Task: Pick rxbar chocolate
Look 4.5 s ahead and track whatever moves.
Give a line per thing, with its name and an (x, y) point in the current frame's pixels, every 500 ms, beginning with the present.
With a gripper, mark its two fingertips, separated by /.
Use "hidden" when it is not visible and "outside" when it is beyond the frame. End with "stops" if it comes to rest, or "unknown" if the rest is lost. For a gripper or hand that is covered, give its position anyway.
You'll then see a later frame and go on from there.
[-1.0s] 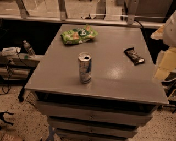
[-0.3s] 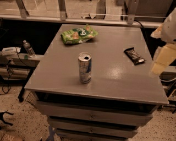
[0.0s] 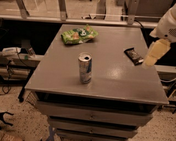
black chocolate RXBAR: (134, 56) (134, 56) (134, 56) (134, 56) (134, 56) (135, 56) (135, 55) (136, 52) (139, 43) (141, 39)
robot gripper: (144, 67)/(150, 34) (137, 61)/(149, 35) (131, 59)/(145, 38) (129, 60)/(143, 42) (128, 61)/(141, 46) (129, 60)/(139, 49) (131, 58)/(137, 51) (132, 55)/(138, 48) (135, 45)/(141, 39) (136, 42)/(142, 36)

